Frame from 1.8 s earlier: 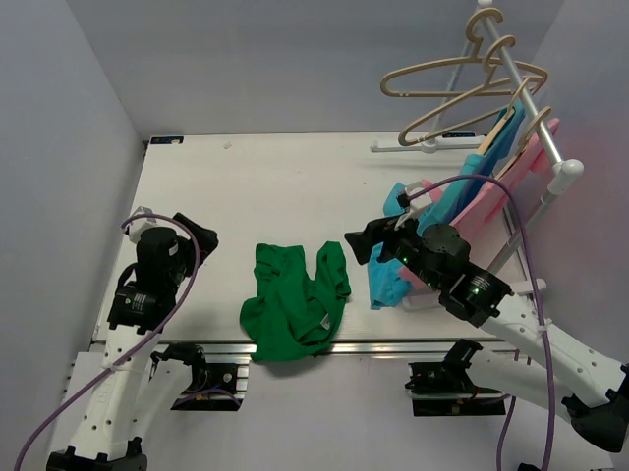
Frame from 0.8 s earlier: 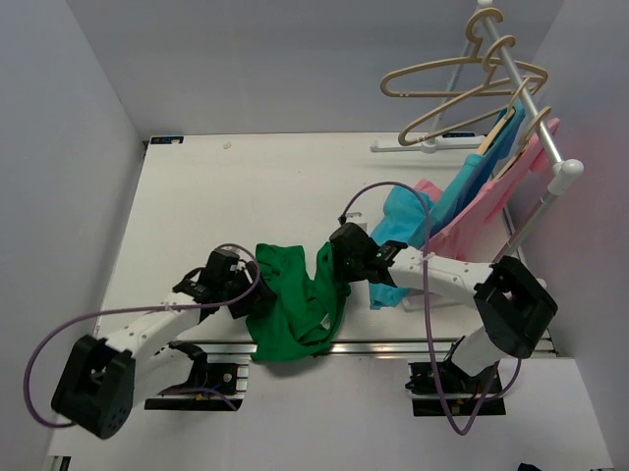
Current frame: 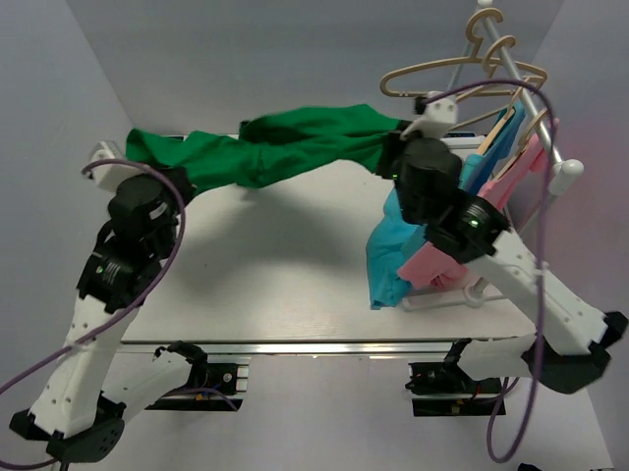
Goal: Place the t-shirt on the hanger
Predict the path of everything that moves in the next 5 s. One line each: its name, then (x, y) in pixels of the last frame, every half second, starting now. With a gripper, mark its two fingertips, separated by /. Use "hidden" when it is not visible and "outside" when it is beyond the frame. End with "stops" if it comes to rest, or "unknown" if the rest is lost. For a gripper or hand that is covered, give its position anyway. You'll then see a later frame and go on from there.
green t-shirt: (278, 146) (289, 198) (279, 142) (259, 161) (254, 216) (257, 239) (255, 234) (253, 232) (253, 241) stops
robot's left gripper: (182, 168)/(182, 168) (145, 168)/(145, 168) (142, 73)/(142, 73) (117, 130)/(117, 129) (141, 265)/(158, 234) (179, 250)/(201, 227) (180, 251)/(201, 232) (177, 224)/(200, 208) (177, 214)/(203, 195) (210, 225)/(238, 210) (208, 225)/(235, 210)
robot's right gripper: (385, 139)/(385, 139) (406, 127)/(406, 127) (390, 39)/(390, 39) (392, 113)/(392, 113) (325, 304)/(349, 289) (323, 247)/(352, 242) (310, 246)/(335, 243) (284, 299)/(308, 290) (291, 272)/(320, 262) (348, 164)/(385, 163) (358, 181)/(394, 178)

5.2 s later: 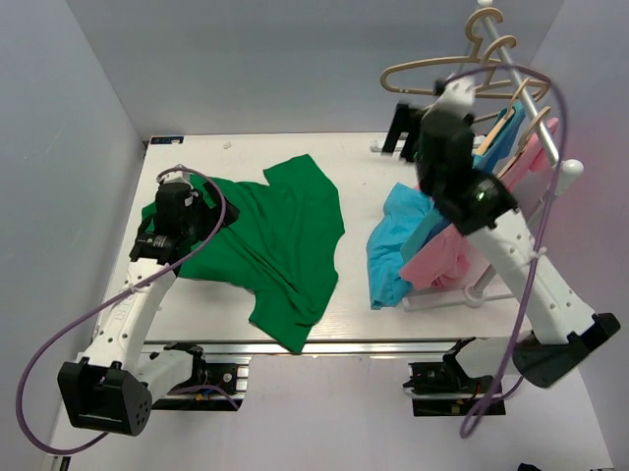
beige plastic hanger: (474, 99) (474, 99) (474, 99) (475, 96) (479, 85) (450, 120) (416, 164) (359, 204) (345, 210) (336, 213) (330, 215)
robot's left gripper: (211, 225)/(237, 210) (218, 222)/(245, 209) (222, 221)/(249, 210) (224, 222)/(251, 211) (227, 220)/(253, 210) (225, 220)/(252, 209) (230, 220)/(256, 211) (278, 196)/(298, 207) (291, 181)/(312, 193) (305, 177)/(316, 180) (307, 181)/(312, 182)
robot's right gripper: (393, 130)/(432, 135) (423, 88)/(456, 101) (444, 88)/(472, 99) (456, 94)/(470, 100) (465, 74)/(480, 81) (437, 111)/(451, 115) (402, 157)/(414, 155) (337, 208)/(344, 205) (324, 208)/(332, 207) (318, 214)/(326, 212) (311, 222)/(317, 219)

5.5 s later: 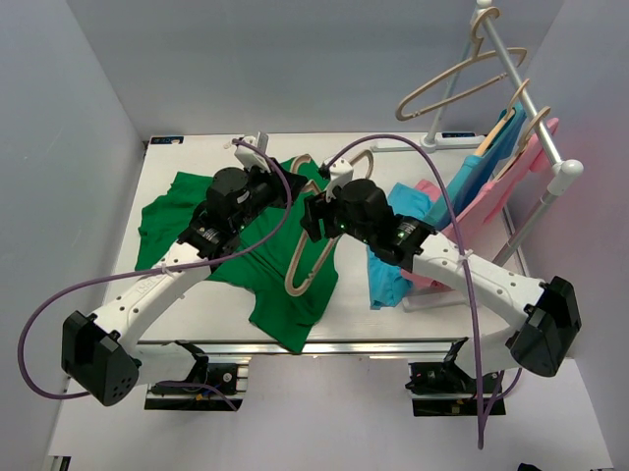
beige plastic hanger: (323, 217) (314, 221) (308, 219) (311, 217) (316, 214) (335, 217) (363, 228) (391, 239) (398, 244) (399, 250) (402, 257)
robot's left gripper: (303, 177)/(305, 177) (291, 183)/(293, 182) (279, 186)/(282, 185) (285, 189)/(287, 188) (273, 193)/(302, 182) (272, 217)/(303, 212) (306, 276)/(337, 281) (317, 240)/(345, 244) (322, 236)/(339, 242) (326, 238)/(341, 244) (329, 250)/(329, 250)
robot's right gripper: (301, 222)/(323, 209) (288, 224)/(314, 218) (293, 220)/(310, 218) (305, 228)/(316, 225) (313, 221)/(314, 220) (353, 231)/(355, 230) (388, 231)/(390, 231) (395, 243)/(397, 243) (404, 250)/(405, 250) (402, 257)/(403, 257) (403, 263)/(405, 263)

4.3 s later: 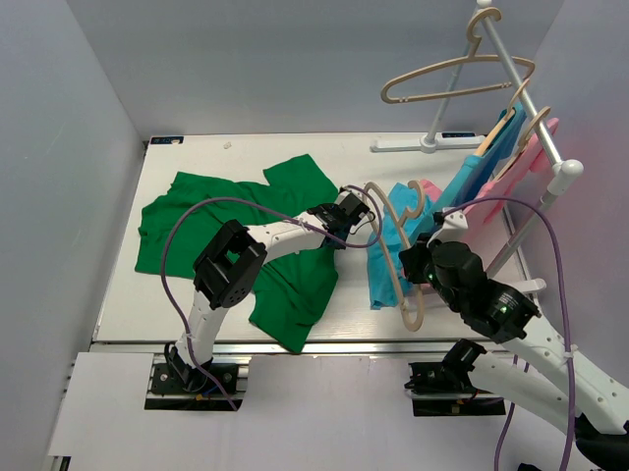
green t-shirt: (253, 241) (253, 241) (253, 241) (253, 241) (253, 241) (252, 242) (251, 243) (251, 243) (251, 243) (258, 242) (270, 239)
beige plastic hanger: (398, 247) (401, 255) (395, 268) (385, 285) (372, 284) (365, 266) (361, 264) (356, 271) (350, 259) (342, 232) (341, 208)
robot's left gripper: (328, 239)/(332, 240) (327, 245)/(336, 249) (328, 248)/(328, 248) (332, 233)/(332, 233) (328, 234)/(328, 234) (332, 228)/(332, 228) (314, 220)/(314, 220) (307, 216)/(307, 216) (319, 231)/(319, 231) (322, 242)/(322, 242) (315, 248)/(315, 248)
robot's right gripper: (401, 253)/(403, 253) (404, 261)/(405, 261) (397, 274)/(398, 274) (393, 287)/(394, 287) (375, 288)/(377, 287) (367, 268)/(368, 268) (366, 272)/(367, 272) (359, 282)/(360, 282) (352, 268)/(353, 268) (341, 243)/(342, 243) (341, 211)/(342, 211)

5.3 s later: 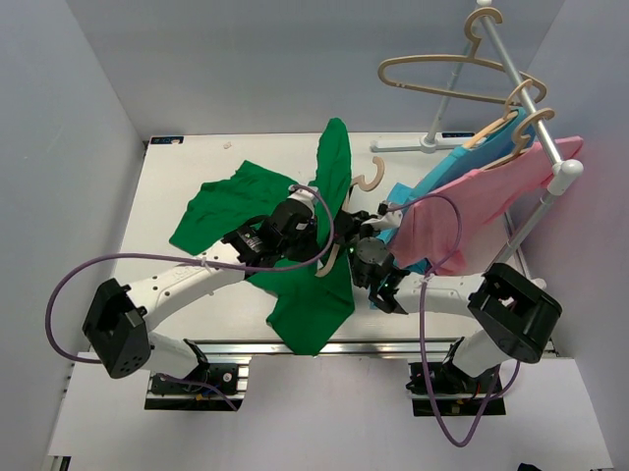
green t-shirt: (278, 236) (279, 237) (284, 245) (291, 254) (296, 261) (298, 263) (298, 263) (299, 263) (303, 263) (311, 218) (335, 157)
beige plastic hanger: (342, 196) (343, 194) (342, 209) (342, 226) (342, 241) (340, 243) (340, 241) (344, 241) (350, 243) (345, 177) (354, 102)
robot's left gripper: (318, 251)/(318, 251) (322, 250)/(322, 250) (324, 237)/(329, 238) (271, 192)/(304, 192) (245, 174)/(268, 182) (272, 174)/(287, 186) (276, 175)/(285, 182) (276, 171)/(276, 171) (256, 167)/(256, 167) (243, 167)/(263, 165) (223, 138)/(248, 139)
robot's right gripper: (339, 207)/(340, 208) (338, 206)/(339, 206) (350, 227)/(351, 227) (351, 242)/(352, 242) (354, 239)/(355, 239) (349, 242)/(351, 242) (348, 242)/(349, 241) (353, 242)/(354, 241) (358, 248)/(359, 248) (350, 215)/(351, 214) (364, 73)/(366, 73)

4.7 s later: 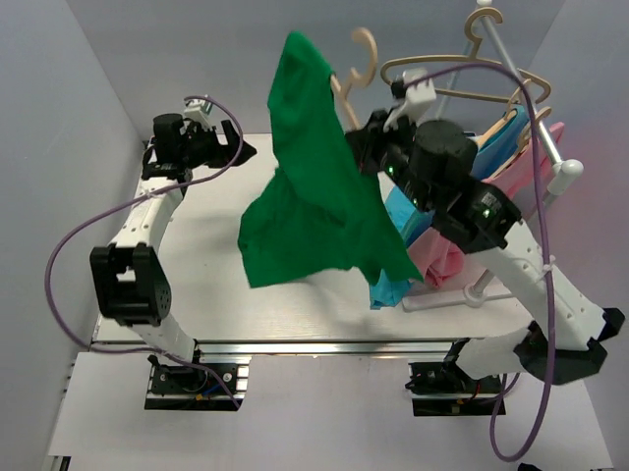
green t-shirt: (316, 187) (352, 128) (326, 214) (358, 213) (350, 209) (340, 212) (339, 214) (335, 226) (333, 234) stops
beige plastic hanger: (341, 132) (365, 74) (315, 186) (366, 141) (362, 140) (350, 153) (348, 154) (336, 175) (328, 187) stops
robot's left gripper: (233, 152)/(255, 151) (221, 149)/(246, 148) (232, 165)/(254, 162) (231, 164)/(254, 160) (304, 185)/(325, 208) (317, 185)/(347, 201) (327, 187)/(330, 188) (313, 204)/(316, 205) (307, 209)/(309, 210) (309, 211)/(311, 212) (310, 213)/(313, 214)
robot's right gripper: (348, 133)/(350, 132) (371, 78)/(372, 78) (331, 184)/(332, 183) (380, 138)/(382, 138) (351, 141)/(352, 142) (336, 157)/(338, 157) (330, 154)/(331, 155) (319, 175)/(343, 179) (320, 166)/(352, 166) (322, 152)/(347, 147) (340, 144)/(340, 144)

